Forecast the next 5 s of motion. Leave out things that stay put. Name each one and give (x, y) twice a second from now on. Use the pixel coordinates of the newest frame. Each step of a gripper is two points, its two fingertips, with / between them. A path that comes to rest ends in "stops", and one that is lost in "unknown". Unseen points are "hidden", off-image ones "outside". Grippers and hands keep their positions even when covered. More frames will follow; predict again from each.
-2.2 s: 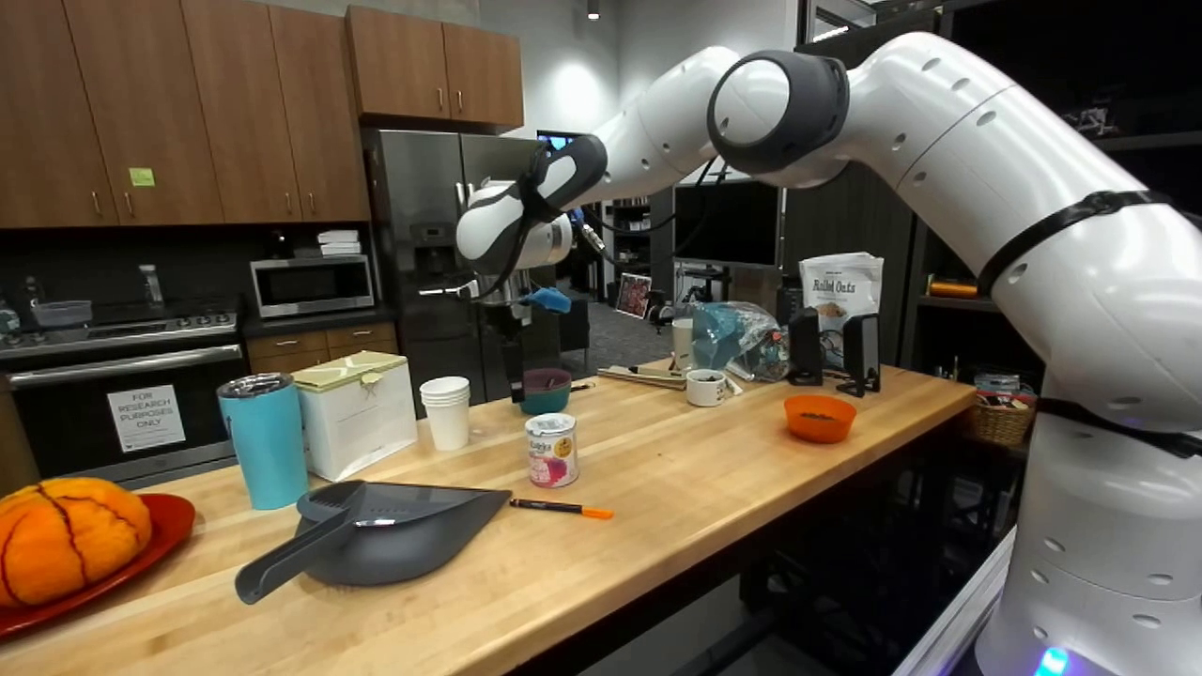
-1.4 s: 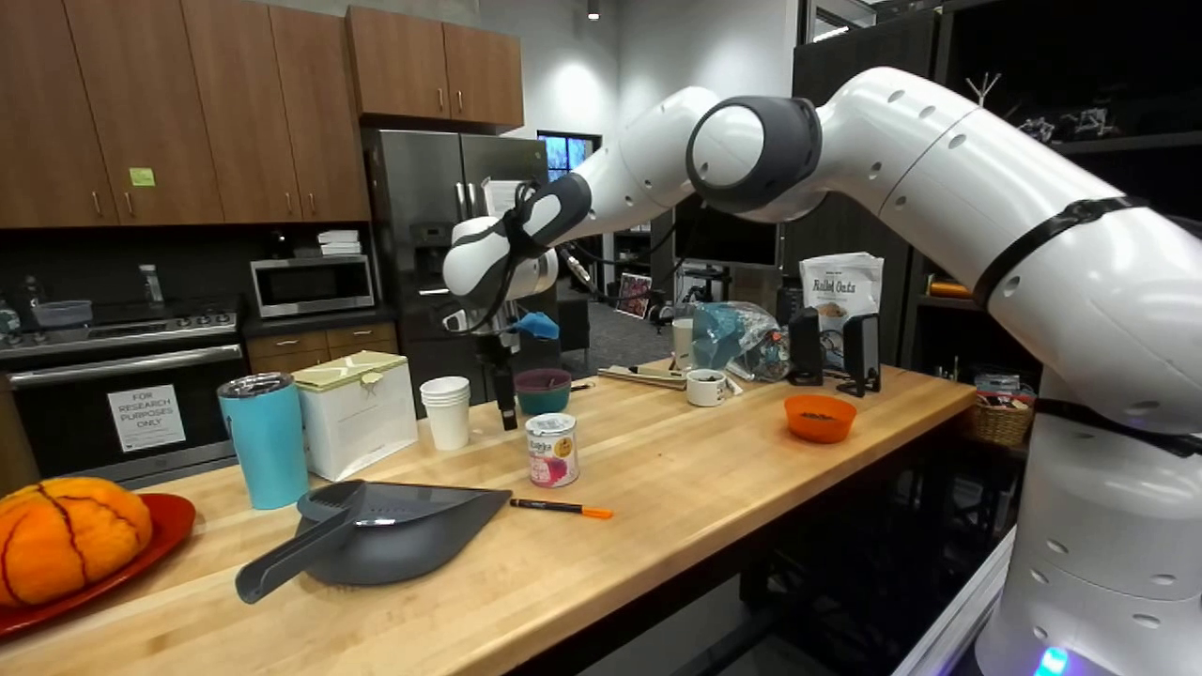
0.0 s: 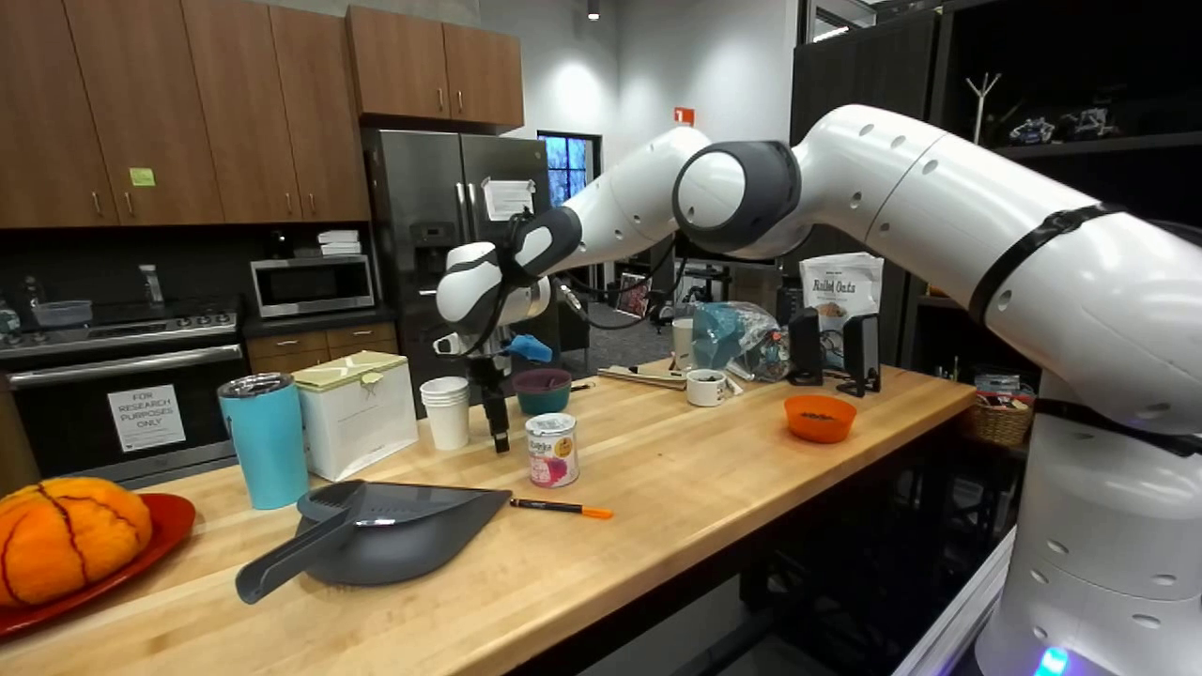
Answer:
clear plastic lid: (490, 434) (491, 435) (493, 436) (492, 422) (490, 398) (493, 379) (517, 377) (541, 375) (553, 382) (556, 397) (557, 410)
gripper: (499, 433)/(505, 449) (496, 435)/(499, 443) (498, 440)/(498, 440) (498, 436)/(498, 436) (493, 407)/(493, 408) (490, 384)/(490, 385) (499, 374)/(499, 374) (534, 380)/(534, 380) (561, 392)/(560, 392) (565, 403)/(565, 403) (556, 425)/(555, 425)

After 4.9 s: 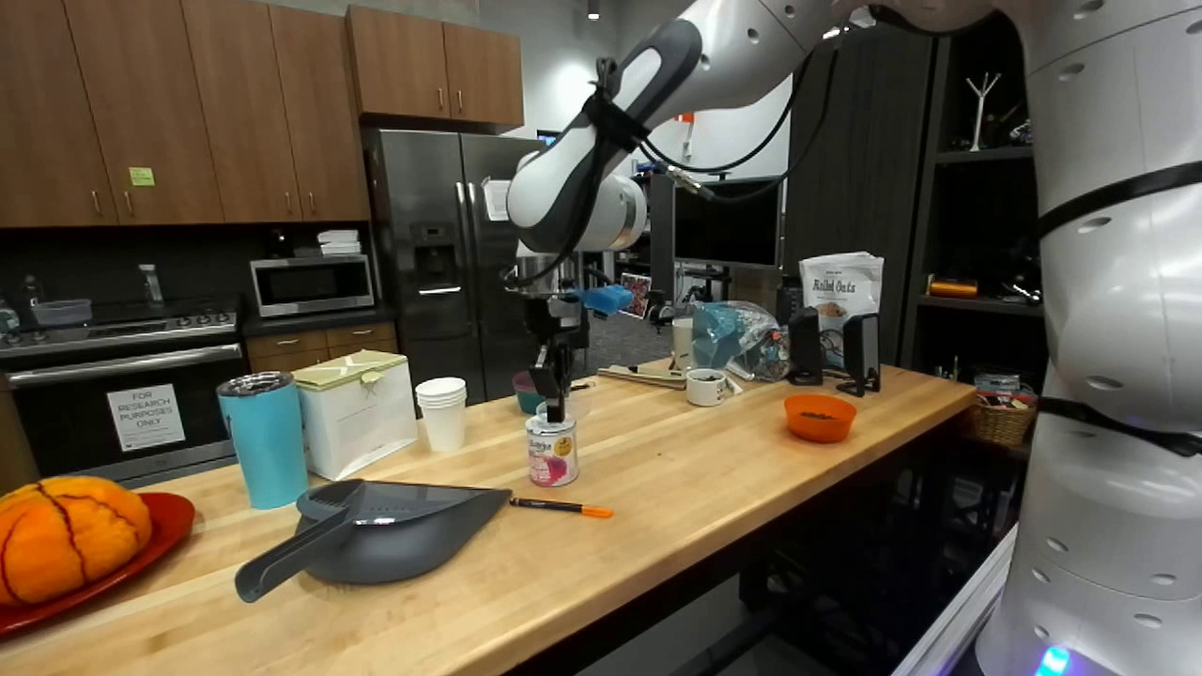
gripper: (557, 423)/(557, 423) (547, 434)/(547, 434) (539, 433)/(538, 434) (535, 430)/(535, 430) (538, 428)/(538, 428) (545, 427)/(538, 433) (546, 419)/(529, 433) (521, 389)/(504, 412) (520, 379)/(493, 418) (453, 394)/(397, 430) (418, 341)/(346, 350)

